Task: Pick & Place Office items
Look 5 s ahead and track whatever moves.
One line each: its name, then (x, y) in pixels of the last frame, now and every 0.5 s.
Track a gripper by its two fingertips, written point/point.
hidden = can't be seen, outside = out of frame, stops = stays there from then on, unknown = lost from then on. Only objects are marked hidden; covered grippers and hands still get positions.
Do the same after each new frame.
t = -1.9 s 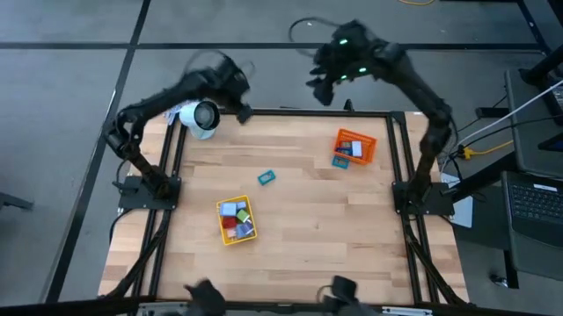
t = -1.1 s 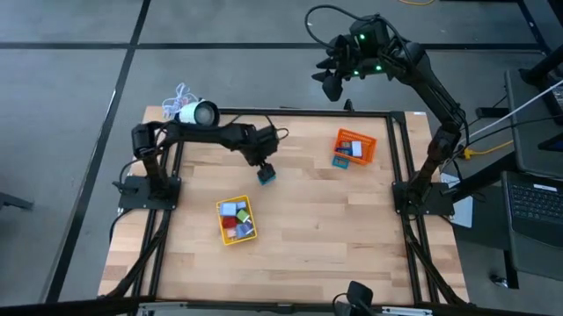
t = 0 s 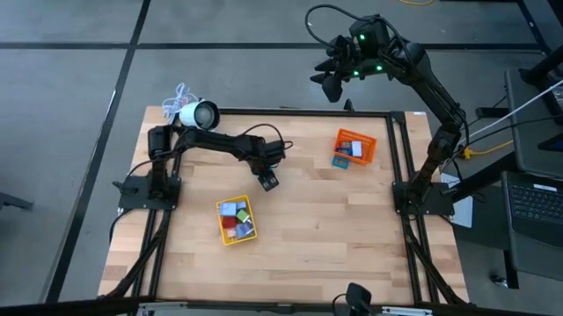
small teal box: (267, 177) hidden (328, 137) (341, 138) (348, 140) (347, 143) (346, 144) (346, 144) hidden (346, 144) hidden
robot's left gripper: (263, 177)/(266, 183) (294, 154)/(297, 159) (326, 137)/(328, 141) (346, 136)/(347, 141) (347, 142)/(348, 147) (348, 139)/(351, 148) (340, 83)/(344, 94) (276, 30)/(283, 41) (265, 43)/(270, 55) stops
robot's right gripper: (311, 79)/(316, 70) (315, 34)/(321, 23) (391, 14)/(401, 4) (402, 25)/(413, 15) (397, 27)/(407, 17) (395, 31)/(405, 21) (380, 70)/(386, 61) (346, 131)/(352, 124) (332, 169)/(333, 169) (338, 174)/(338, 174) (341, 161)/(341, 161)

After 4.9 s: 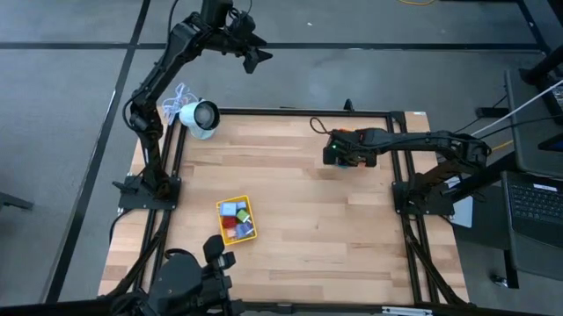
small teal box: (340, 162) (340, 162) (340, 162) (340, 162) (340, 162) (340, 162) (340, 162) (335, 169) hidden hidden (331, 178)
robot's right gripper: (342, 162)/(342, 162) (345, 166)/(345, 166) (345, 159)/(345, 159) (341, 161)/(341, 161) (333, 169)/(333, 169) (334, 160)/(334, 160) (342, 162)/(342, 162) (336, 173)/(336, 173) (322, 193)/(322, 193) (317, 176)/(323, 173) (322, 172)/(332, 164)

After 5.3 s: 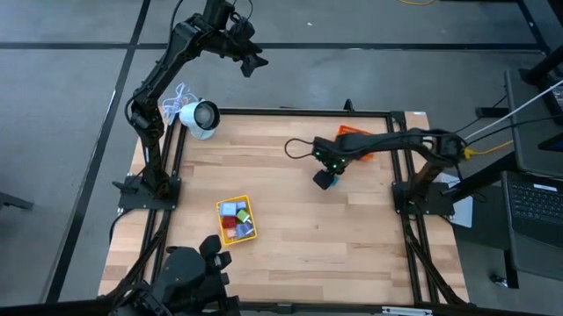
small teal box: (332, 178) (332, 178) (333, 178) hidden hidden (354, 134) (360, 146) stops
robot's left gripper: (262, 52)/(268, 63) (262, 52)/(268, 63) (258, 48)/(264, 59) (258, 48)/(264, 59) (258, 47)/(264, 58) (257, 45)/(263, 56) (257, 36)/(264, 47) (251, 19)/(260, 22) outside/(188, 7) (135, 38)/(146, 52) (159, 96)/(166, 108)
robot's right gripper: (325, 180)/(333, 171) (323, 180)/(330, 172) (324, 177)/(329, 173) (299, 152)/(304, 148) (323, 124)/(328, 120) (351, 132)/(356, 127) (350, 138)/(361, 129) (343, 115)/(352, 109) (388, 91)/(392, 81) (435, 125)/(433, 104) (440, 143)/(440, 127)

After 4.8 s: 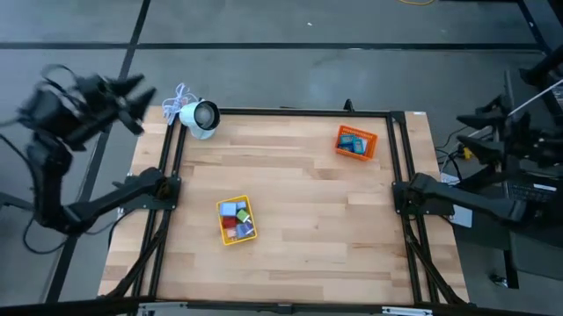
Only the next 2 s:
robot's left gripper: (144, 72)/(156, 84) (159, 114)/(164, 126) (167, 132)/(172, 145) (185, 119)/(193, 129) (194, 121)/(203, 129)
robot's right gripper: (456, 137)/(456, 118) (418, 143)/(419, 130) (386, 149)/(387, 135) (370, 145)/(374, 133) (360, 148)/(365, 138)

